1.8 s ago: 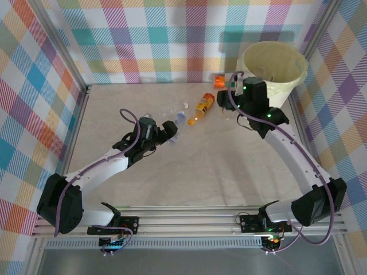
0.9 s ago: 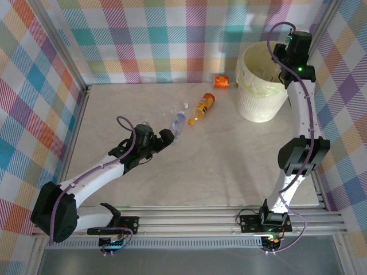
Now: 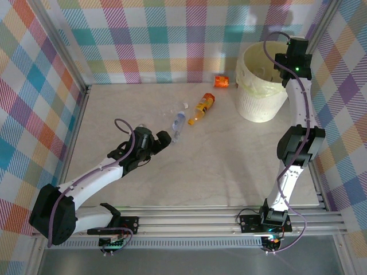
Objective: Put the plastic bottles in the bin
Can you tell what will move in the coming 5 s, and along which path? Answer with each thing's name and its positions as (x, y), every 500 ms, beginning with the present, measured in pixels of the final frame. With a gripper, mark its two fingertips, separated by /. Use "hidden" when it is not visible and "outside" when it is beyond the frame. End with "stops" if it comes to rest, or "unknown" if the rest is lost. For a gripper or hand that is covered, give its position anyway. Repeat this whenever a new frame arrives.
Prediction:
clear bottle with green label: (272, 66) (268, 71) (268, 73) hidden hidden hidden hidden hidden hidden hidden hidden
clear bottle with blue label: (177, 127) (177, 127) (177, 127) (177, 127) (177, 127) (177, 127) (180, 121) (189, 109) (200, 106) (206, 106) (213, 102)
robot's left gripper: (152, 148)/(167, 137) (153, 146)/(169, 137) (159, 140)/(178, 135) (166, 138)/(184, 137) (168, 139)/(182, 139) (171, 139)/(180, 139) (171, 139)/(179, 139) (182, 127)/(189, 127) (196, 125)/(201, 127) (203, 127)/(207, 128) (203, 126)/(208, 128)
robot's right gripper: (284, 59)/(304, 59) (282, 60)/(306, 62) (271, 59)/(296, 61) (251, 73)/(271, 76) (225, 99)/(240, 99) (222, 102)/(236, 104) (222, 101)/(236, 103) (218, 101)/(230, 104) (207, 103)/(217, 104) (203, 100)/(209, 101) (205, 98)/(209, 99)

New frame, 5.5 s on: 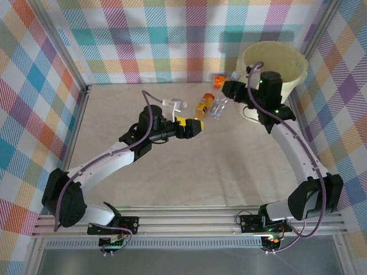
clear bottle with blue label: (225, 95) (275, 61) (277, 61) (274, 65) (271, 70) (268, 73) hidden (268, 73) stops
robot's left gripper: (190, 121)/(203, 124) (172, 124)/(189, 124) (169, 126)/(186, 125) (168, 126)/(186, 125) (166, 127)/(184, 126) (161, 129)/(179, 125) (154, 133)/(171, 127) (143, 137)/(161, 129) (140, 140)/(158, 131) (139, 141)/(157, 132) (145, 142)/(162, 134)
robot's right gripper: (224, 84)/(231, 86) (279, 48)/(288, 53) (289, 47)/(296, 55) (283, 41)/(294, 55) (280, 42)/(299, 55) (276, 30)/(301, 37) (202, 72)/(221, 69) (197, 90)/(215, 95) (199, 95)/(214, 101) (201, 101)/(212, 105) (203, 99)/(212, 101)

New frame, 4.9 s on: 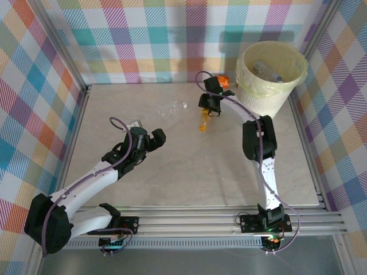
tall orange bottle with yellow cap: (206, 111) (217, 91) (236, 70) (270, 41) (266, 50) (267, 55) (272, 57) (273, 59) (270, 59) (267, 59) (265, 60)
robot's left gripper: (142, 142)/(160, 133) (150, 140)/(166, 131) (156, 139)/(172, 131) (158, 138)/(173, 130) (151, 129)/(166, 118) (150, 113)/(164, 100) (151, 112)/(164, 98) (152, 113)/(165, 100) (152, 114)/(165, 101) (153, 116)/(165, 103) (161, 118)/(168, 102)
robot's right gripper: (203, 103)/(212, 105) (206, 82)/(216, 82) (238, 56)/(249, 57) (271, 25)/(282, 28) (262, 39)/(275, 40) (263, 50)/(284, 54) (271, 51)/(293, 58) (281, 49)/(300, 60) (279, 50)/(298, 62) (266, 63)/(282, 74) (266, 65)/(283, 75)

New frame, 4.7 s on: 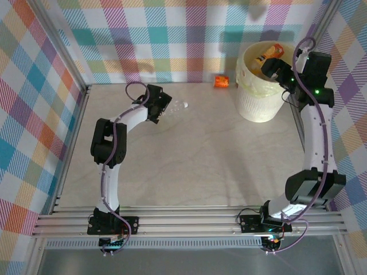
clear bottle with white cap: (173, 109) (174, 107) (178, 109) (184, 112) (191, 117) (197, 121) (213, 112) (245, 91) (278, 70) (289, 62) (287, 67)
robot's left gripper: (158, 116)/(167, 100) (164, 114)/(167, 104) (164, 115)/(167, 106) (167, 103)/(175, 99) (176, 115)/(184, 115) (180, 113)/(188, 115) (175, 111)/(189, 113) (156, 108)/(174, 108) (153, 110)/(172, 107) (151, 114)/(170, 111) (151, 115)/(170, 111)
robot's right gripper: (266, 65)/(282, 76) (264, 72)/(280, 82) (240, 85)/(255, 88) (209, 111)/(221, 96) (189, 138)/(194, 116) (185, 134)/(191, 117) (192, 125)/(200, 110) (248, 73)/(264, 70) (283, 55)/(298, 59) (285, 56)/(301, 61) (283, 57)/(304, 64)

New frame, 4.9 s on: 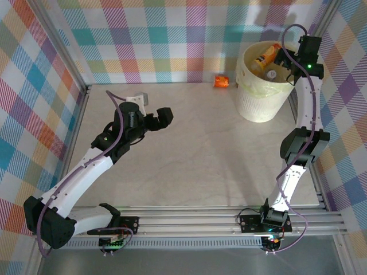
small bottle with orange label: (222, 81) (222, 81) (222, 81) (222, 81) hidden (221, 82) (218, 82) (212, 81) (211, 82) (209, 82) (199, 82)
robot's left gripper: (151, 115)/(170, 111) (149, 115)/(167, 110) (153, 123)/(171, 114) (159, 114)/(175, 105) (164, 108)/(179, 98) (166, 109)/(181, 100) (169, 102)/(183, 94) (168, 101)/(182, 94) (172, 95)/(185, 88) (171, 95)/(185, 88) (169, 84)/(182, 79)
robot's right gripper: (283, 56)/(304, 63) (268, 52)/(290, 57) (199, 74)/(216, 73) (194, 81)/(210, 84) (206, 79)/(222, 83) (216, 78)/(232, 84) (207, 81)/(220, 87) (193, 86)/(208, 88) (217, 70)/(231, 78) (216, 76)/(228, 85) (200, 77)/(212, 83)

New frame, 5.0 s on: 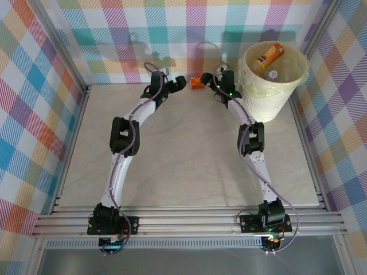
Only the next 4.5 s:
small bottle with orange label: (199, 82) (194, 82) (194, 85) (194, 85) (184, 86) (171, 87) (164, 91) (172, 111) (181, 128) (204, 121)
robot's left gripper: (169, 85)/(182, 80) (159, 85)/(173, 81) (160, 88)/(173, 83) (166, 86)/(177, 80) (167, 88)/(178, 83) (159, 94)/(172, 87) (157, 99)/(165, 95) (155, 113)/(163, 111) (175, 140)/(184, 139) (199, 132)/(205, 133)
robot's right gripper: (202, 76)/(214, 83) (181, 84)/(194, 87) (203, 80)/(216, 87) (203, 76)/(214, 82) (182, 88)/(193, 90) (156, 107)/(164, 103) (176, 98)/(188, 94) (194, 99)/(211, 98) (205, 113)/(222, 116) (208, 120)/(222, 127)

